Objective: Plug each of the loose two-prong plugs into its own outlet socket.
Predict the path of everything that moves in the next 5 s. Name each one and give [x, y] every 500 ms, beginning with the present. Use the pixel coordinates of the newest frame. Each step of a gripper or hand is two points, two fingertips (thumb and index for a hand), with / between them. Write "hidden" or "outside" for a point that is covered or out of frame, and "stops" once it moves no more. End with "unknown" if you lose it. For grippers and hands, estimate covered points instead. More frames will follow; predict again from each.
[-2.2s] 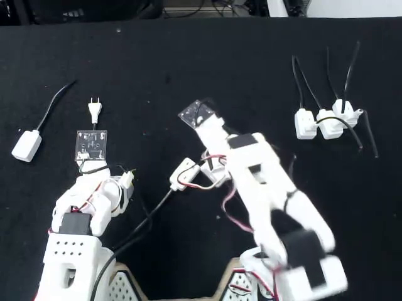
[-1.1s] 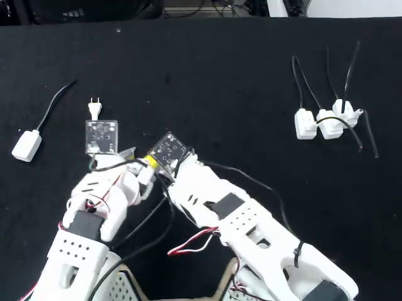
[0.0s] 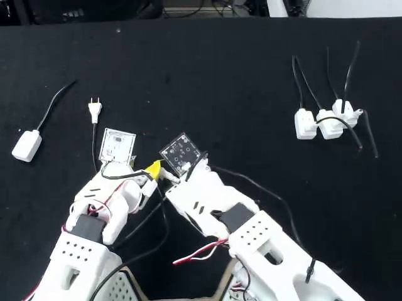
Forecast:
left gripper: [161, 161]/[134, 158] [160, 161]/[133, 158] [160, 161]/[133, 159] [160, 161]/[133, 159] [160, 162]/[133, 159] [160, 162]/[133, 159] [160, 162]/[133, 159] [160, 162]/[132, 159] [157, 166]/[131, 164] [148, 181]/[130, 179] [138, 197]/[128, 194]
right gripper: [182, 193]/[191, 183] [182, 192]/[191, 183] [182, 192]/[192, 182] [182, 192]/[192, 182] [182, 192]/[192, 182] [182, 192]/[192, 182] [182, 192]/[192, 182] [182, 192]/[192, 182] [186, 187]/[196, 178] [190, 173]/[200, 165] [194, 158]/[204, 151]

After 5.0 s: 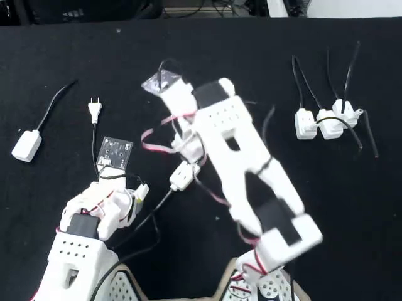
white outlet socket with black cord: [185, 174] [185, 174] [185, 174] [185, 174] [182, 177] [175, 182] [175, 182] [175, 182] [176, 182] [175, 183] [173, 184]
left gripper: [138, 197]/[128, 194] [138, 197]/[128, 194] [138, 197]/[128, 194] [138, 197]/[128, 194] [138, 198]/[127, 194] [136, 199]/[123, 195] [131, 196]/[117, 193] stops
right gripper: [194, 158]/[204, 151] [192, 158]/[202, 153] [191, 158]/[201, 154] [191, 158]/[202, 154] [187, 162]/[197, 158] [178, 170]/[189, 165] [179, 172]/[190, 167] [179, 172]/[190, 167] [182, 171]/[192, 166] [180, 172]/[191, 167] [177, 175]/[188, 169]

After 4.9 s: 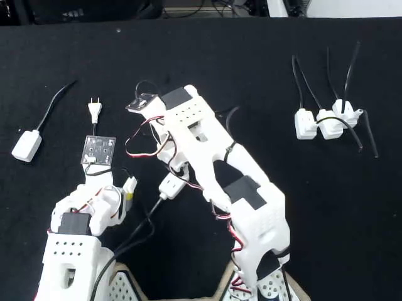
white outlet socket with black cord: [173, 184] [173, 186] [174, 186] [174, 186] [174, 187] [174, 187] [173, 187] [174, 188] [177, 195] [196, 195] [245, 152]
white two-prong plug with black cord: [95, 111] [95, 111] [95, 111] [95, 111] [95, 111] [95, 111] [95, 111] [95, 111] [95, 111] [95, 109] [94, 100]
left gripper: [131, 196]/[117, 193] [131, 196]/[117, 193] [131, 196]/[117, 193] [131, 196]/[117, 193] [131, 196]/[117, 193] [130, 195]/[116, 193] [123, 191]/[110, 190] [105, 185]/[92, 186] [77, 179]/[65, 184] stops
right gripper: [177, 174]/[188, 169] [176, 176]/[187, 170] [175, 173]/[186, 167] [177, 176]/[187, 170] [175, 178]/[186, 172] [173, 179]/[184, 175] [171, 179]/[183, 183] [172, 180]/[182, 186] [178, 186]/[185, 196] [196, 188]/[202, 197] [245, 151]/[253, 148]

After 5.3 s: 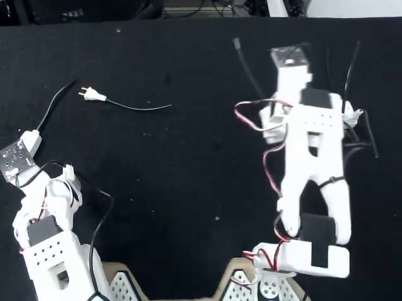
white outlet socket with black cord: [274, 127] [281, 136] [283, 127] [281, 122] [281, 122] hidden [281, 122] stops
left gripper: [77, 179]/[65, 184] [77, 179]/[65, 184] [77, 179]/[65, 184] [77, 179]/[65, 184] [77, 179]/[65, 184] [80, 179]/[67, 184] [77, 173]/[61, 179] [66, 144]/[41, 152] [51, 135]/[23, 148] [47, 138]/[18, 147] [41, 145]/[18, 142]
right gripper: [274, 129]/[283, 119] [281, 139]/[290, 128] [284, 131]/[292, 120] [280, 126]/[293, 116] [272, 93]/[292, 86] [233, 120]/[255, 111] [197, 171]/[216, 159] [191, 185]/[208, 173] stops

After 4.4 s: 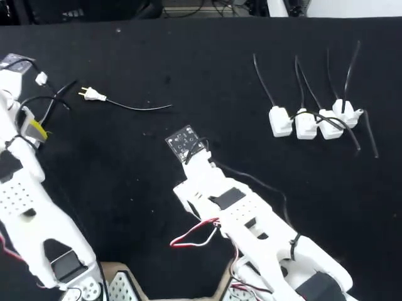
white outlet socket with black cord: [27, 145] [27, 145] [24, 135] [55, 152] [105, 180] [142, 198] [162, 199] [180, 199] [180, 199] [176, 197] [175, 197]
left gripper: [48, 137]/[18, 148] [42, 144]/[18, 143] [35, 132]/[14, 135] [67, 134]/[47, 142] [113, 158]/[95, 161] [142, 181]/[128, 180] [153, 199]/[144, 196] [164, 186]/[152, 184] [175, 161]/[156, 166] [143, 163]/[121, 174] [131, 172]/[103, 183]
right gripper: [191, 186]/[207, 174] [191, 186]/[207, 174] [191, 186]/[207, 174] [202, 179]/[220, 168] [206, 177]/[224, 166] [212, 173]/[231, 164] [223, 165]/[243, 158] stops

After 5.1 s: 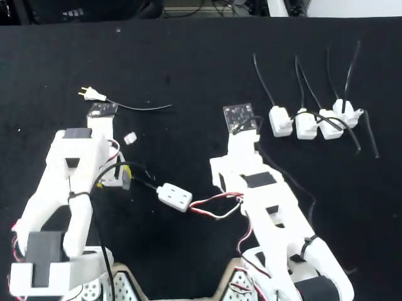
white two-prong plug with black cord: [93, 95] [93, 95] [93, 95] [93, 95] [93, 95] [91, 97] [84, 105] [93, 117] [118, 150] [155, 187] [150, 195]
left gripper: [130, 174]/[100, 185] [130, 164]/[104, 181] [109, 160]/[85, 183] [94, 115]/[74, 136] [100, 80]/[82, 103] [98, 85]/[83, 104] [88, 99]/[79, 110] [98, 112]/[87, 120] [125, 146]/[112, 153] [164, 181]/[148, 182] [152, 174]/[133, 179]
right gripper: [225, 164]/[246, 159] [225, 164]/[246, 159] [225, 164]/[246, 159] [225, 164]/[246, 159] [225, 164]/[246, 159] [225, 164]/[246, 159] [225, 164]/[246, 159] [225, 164]/[246, 159] [229, 163]/[249, 158] [238, 160]/[259, 157] [221, 166]/[241, 161]
hand on the left: outside outside outside outside [21, 283]/[5, 293] [60, 293]/[19, 285] outside outside outside outside outside

